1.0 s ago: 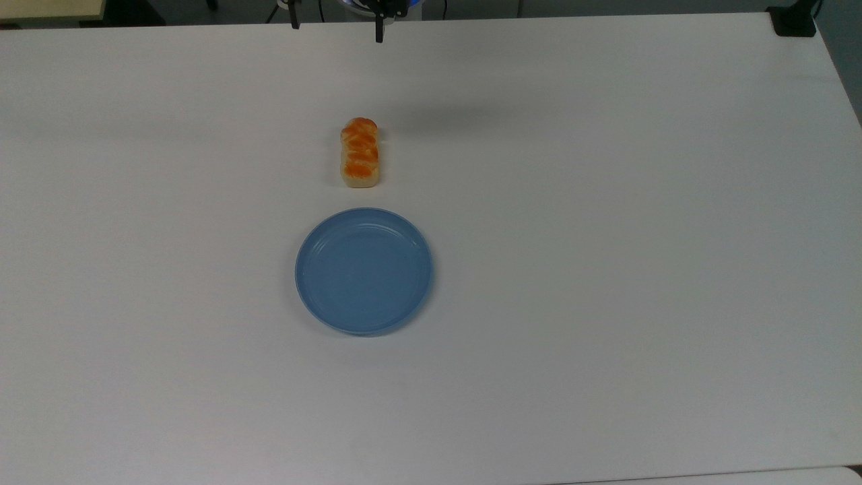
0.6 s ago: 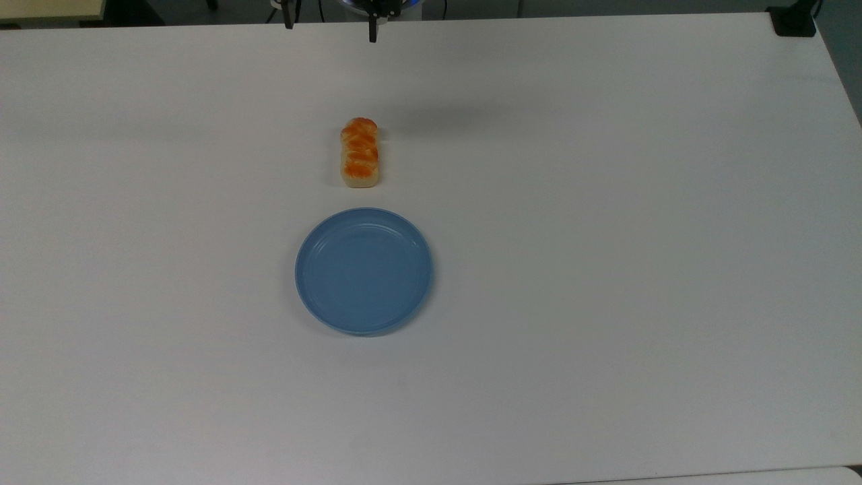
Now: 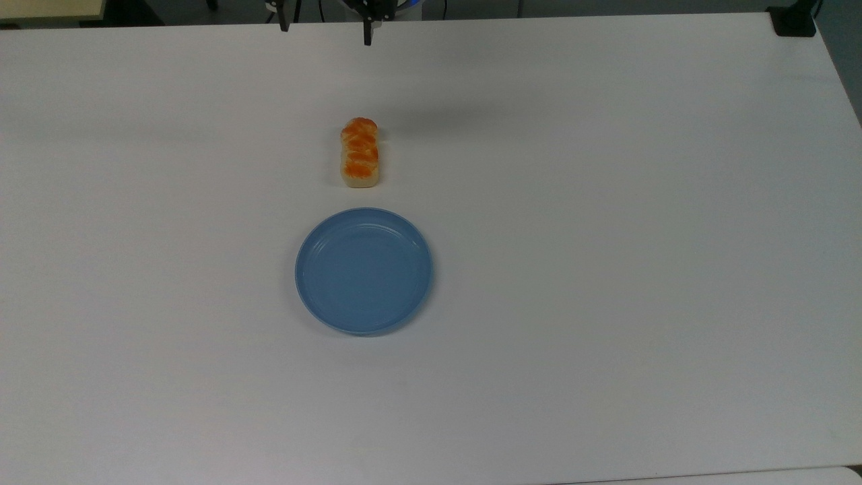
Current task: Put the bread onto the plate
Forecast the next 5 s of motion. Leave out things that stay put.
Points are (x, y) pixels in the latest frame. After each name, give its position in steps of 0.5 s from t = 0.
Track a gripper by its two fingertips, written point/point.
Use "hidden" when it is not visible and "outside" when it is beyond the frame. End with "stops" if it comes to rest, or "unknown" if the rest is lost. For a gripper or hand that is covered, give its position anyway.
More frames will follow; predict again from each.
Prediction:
golden bread roll: (361, 152) (361, 152) (361, 152) (361, 152) (361, 152) (365, 152) (351, 164) (342, 222) (360, 261) (369, 268) (369, 268)
gripper: (291, 25)/(364, 37) (294, 55)/(362, 65) (314, 107)/(373, 114) (324, 134)/(379, 139) (336, 149)/(389, 153) (356, 155)/(386, 156) (341, 159)/(357, 161) (332, 225)/(351, 227) (349, 264)/(371, 265) (352, 261)/(412, 264) (333, 156)/(404, 163)

